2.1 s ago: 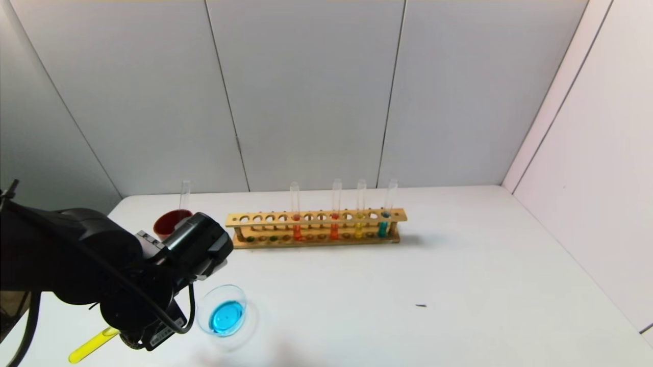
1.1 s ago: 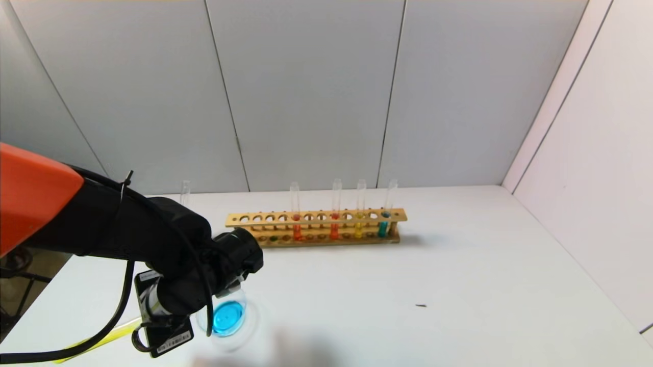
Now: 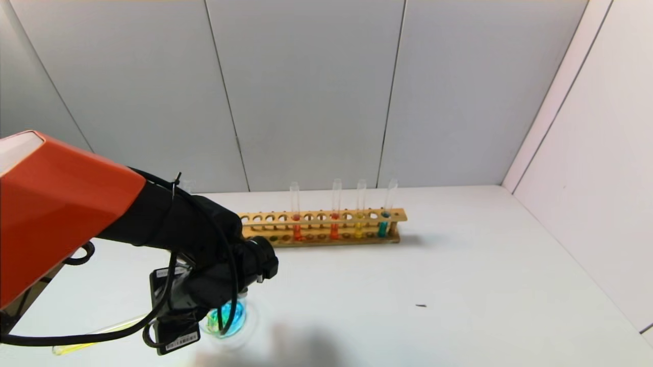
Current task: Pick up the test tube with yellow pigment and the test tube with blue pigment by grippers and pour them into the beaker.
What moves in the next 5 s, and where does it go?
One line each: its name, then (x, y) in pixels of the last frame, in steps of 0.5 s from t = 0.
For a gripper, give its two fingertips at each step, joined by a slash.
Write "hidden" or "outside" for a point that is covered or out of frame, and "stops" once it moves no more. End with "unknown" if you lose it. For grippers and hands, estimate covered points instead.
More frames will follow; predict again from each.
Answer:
test tube with yellow pigment: (151, 323) (156, 320) (161, 317) (173, 318) (183, 322) (187, 324) (187, 325) (187, 325) (183, 323) (178, 320) (178, 320)
robot's left gripper: (159, 312)/(160, 322) (165, 311)/(166, 320) (171, 310)/(171, 320) (179, 309)/(179, 319) (187, 315)/(186, 326) (189, 318)/(188, 329) (187, 319)/(186, 330) (186, 319)/(185, 329) (184, 317)/(183, 328) (179, 314)/(178, 324) (178, 313)/(177, 324)

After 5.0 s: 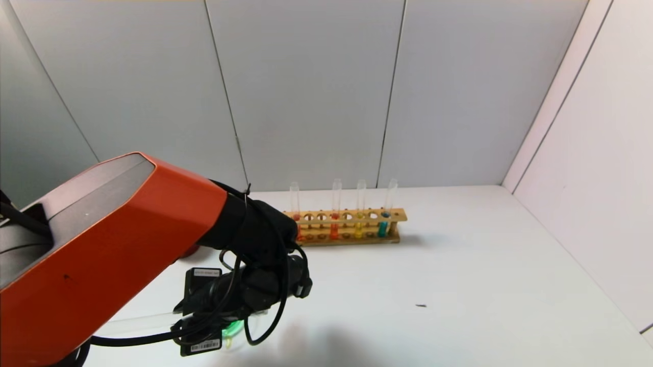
test tube with yellow pigment: (178, 320) (162, 294) (163, 245) (146, 203) (154, 196) (161, 190) (166, 198) (168, 225) (168, 233) stops
robot's left gripper: (178, 313)/(177, 324) (169, 285)/(173, 294) (166, 235)/(175, 239) (147, 175)/(157, 177) (156, 157)/(165, 158) (167, 168)/(175, 168) (165, 190)/(173, 190) (159, 195)/(177, 196) (128, 178)/(179, 181) (44, 155)/(121, 158) outside

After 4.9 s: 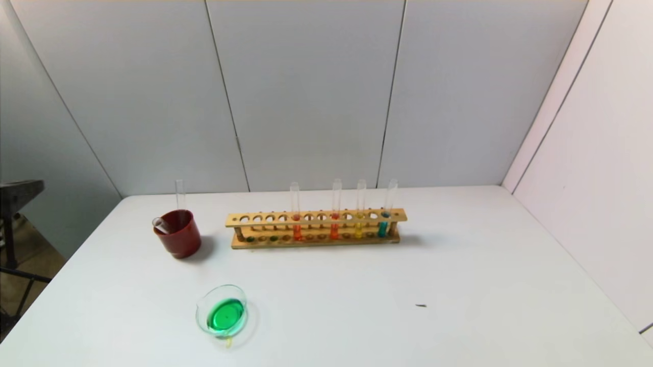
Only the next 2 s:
robot's left gripper: outside/(33, 187) outside outside outside outside

